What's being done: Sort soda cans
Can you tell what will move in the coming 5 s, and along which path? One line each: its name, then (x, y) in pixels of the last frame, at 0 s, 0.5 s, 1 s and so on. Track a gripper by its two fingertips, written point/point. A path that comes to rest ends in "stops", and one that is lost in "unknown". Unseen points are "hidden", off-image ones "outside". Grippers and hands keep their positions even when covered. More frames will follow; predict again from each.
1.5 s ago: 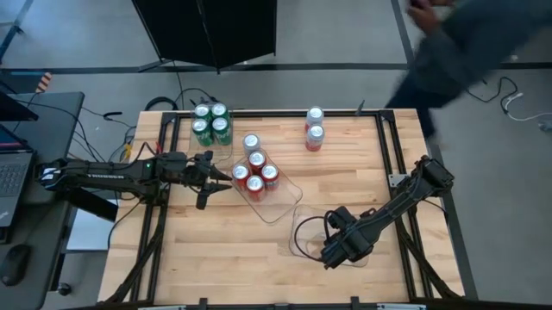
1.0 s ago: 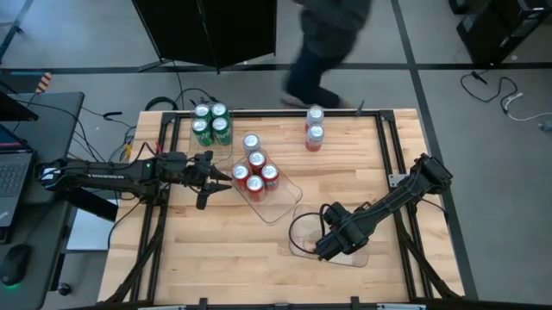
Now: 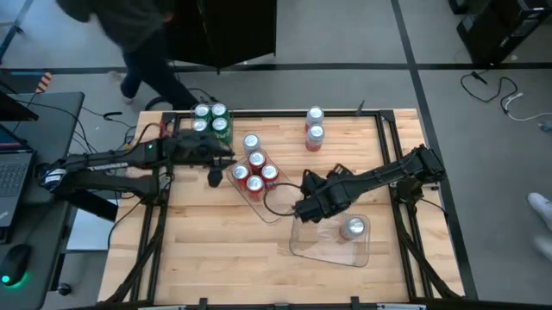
robot's left gripper: (235, 155)/(237, 161) (244, 136)/(246, 142) (243, 137)/(245, 142) (244, 132)/(246, 139) (244, 129)/(252, 143) (243, 126)/(253, 143) (250, 131)/(259, 146) (249, 130)/(257, 146) stops
robot's right gripper: (317, 197)/(328, 183) (305, 175)/(310, 166) (308, 167)/(311, 162) (304, 166)/(305, 164) (300, 170)/(301, 169) stops

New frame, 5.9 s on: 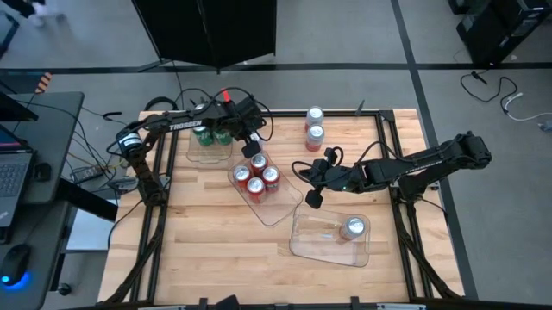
silver soda can: (254, 142) (254, 136) (253, 131) (268, 158) (284, 186) (298, 210) (306, 219) (311, 221) stops
robot's left gripper: (249, 132)/(257, 148) (249, 132)/(254, 144) (246, 120)/(252, 134) (257, 152)/(257, 169) (272, 171)/(270, 189) (299, 197)/(294, 214) (309, 206)/(303, 222) (312, 207)/(307, 222) (312, 206)/(307, 222) (313, 204)/(307, 223) (313, 198)/(308, 215)
robot's right gripper: (299, 173)/(300, 173) (299, 173)/(299, 173) (299, 174)/(299, 174) (306, 199)/(306, 199) (324, 211)/(324, 211) (334, 215)/(334, 215) (344, 198)/(344, 198) stops

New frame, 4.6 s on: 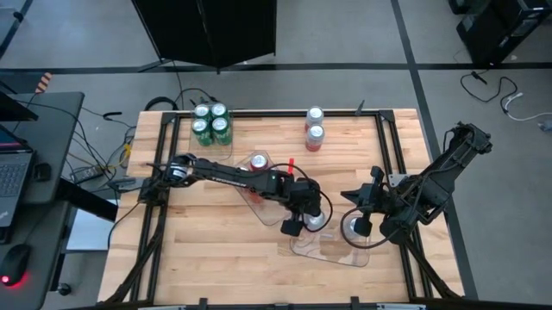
red soda can: (259, 165) hidden hidden hidden (259, 165) (262, 164) (265, 163) (265, 163) (265, 158) (266, 145) (267, 137)
red soda can: (243, 177) (243, 177) (243, 177) (243, 177) (244, 177) (245, 175) (248, 173) (248, 173) (247, 167) (247, 151) (247, 143)
red soda can: hidden hidden hidden (271, 179) (271, 179) (273, 178) (275, 177) (275, 177) (274, 172) (272, 160) (271, 152)
red soda can: (256, 189) (256, 189) (256, 189) (256, 189) (257, 189) (258, 188) (260, 186) (260, 186) (258, 180) (255, 165) (254, 156)
clear plastic tray: (266, 189) (266, 189) (266, 189) (266, 189) (266, 189) (268, 188) (269, 186) (269, 186) (267, 180) (263, 166) (261, 157)
robot's left gripper: (313, 204)/(307, 223) (312, 198)/(307, 211) (299, 179)/(299, 179) (261, 179)/(261, 179) (225, 183)/(225, 183) (235, 166)/(235, 166) (243, 149)/(243, 149) (231, 164)/(231, 164) (224, 167)/(224, 167) stops
robot's right gripper: (342, 195)/(342, 195) (342, 195)/(342, 195) (342, 195)/(342, 195) (322, 197)/(322, 197) (310, 195)/(310, 195) (309, 194)/(309, 194) (297, 206)/(297, 206) (276, 225)/(276, 225) (271, 224)/(271, 224) (255, 206)/(255, 206) (248, 177)/(248, 177)

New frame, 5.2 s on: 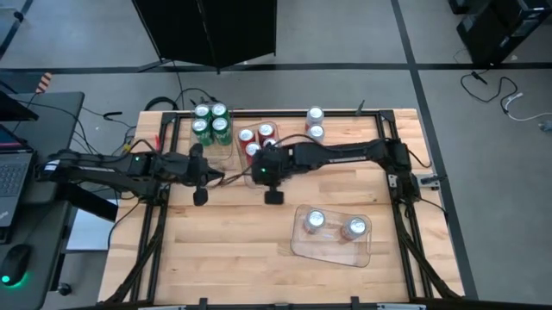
silver soda can: (315, 138) (315, 138) (315, 138) hidden (315, 138) (315, 138) (315, 138) (315, 138) (314, 138) (310, 146) (312, 172)
red soda can: (267, 136) (266, 135) (266, 122) (266, 116) stops
red soda can: (248, 141) (247, 139) (246, 123) (247, 116) stops
red soda can: (271, 150) (270, 149) (267, 137) (266, 131) stops
red soda can: (254, 155) (252, 154) (250, 138) (249, 131) stops
clear plastic tray: (260, 155) (260, 154) (256, 143) (255, 139) stops
robot's left gripper: (225, 175)/(225, 175) (226, 186)/(226, 186) stops
robot's right gripper: (261, 181)/(261, 181) (263, 191)/(263, 191) (247, 166)/(247, 166) (279, 162)/(279, 160) (305, 151)/(306, 151) (307, 143)/(311, 139) (305, 137)/(323, 128) (302, 133)/(317, 126) (301, 135)/(317, 126) (301, 143)/(312, 136) (307, 168)/(317, 157)

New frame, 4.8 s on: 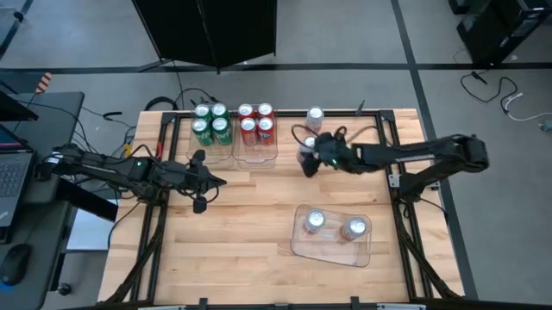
silver soda can: (307, 151) (319, 203) (349, 237) (351, 243) (352, 246) (354, 247) hidden hidden hidden hidden hidden
clear plastic tray: (331, 236) (331, 236) (331, 236) (331, 236) (334, 237) (338, 239) stops
robot's right gripper: (301, 151)/(312, 142) (316, 207)/(325, 192) (344, 244)/(354, 230) (348, 251)/(361, 239) (348, 253)/(361, 242) (351, 254)/(366, 245) (357, 259)/(376, 247) (354, 265)/(371, 251) (360, 256)/(361, 255) (366, 256)/(366, 256) (352, 240)/(352, 240)

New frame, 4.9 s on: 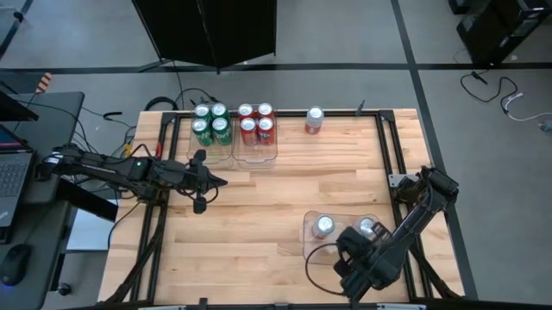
silver soda can: (314, 121) (314, 121) (314, 121) (314, 121) (314, 121) (314, 121) (310, 121) (312, 156) (317, 199) (322, 242) (320, 246)
robot's right gripper: (357, 247)/(357, 247) (327, 190)/(327, 190) (308, 149)/(308, 149) (314, 127)/(317, 125) (302, 120)/(320, 111) (305, 118)/(322, 110) (304, 123)/(316, 116) (298, 158)/(308, 145) (313, 235)/(319, 217) (317, 248)/(327, 233) (316, 253)/(326, 238)

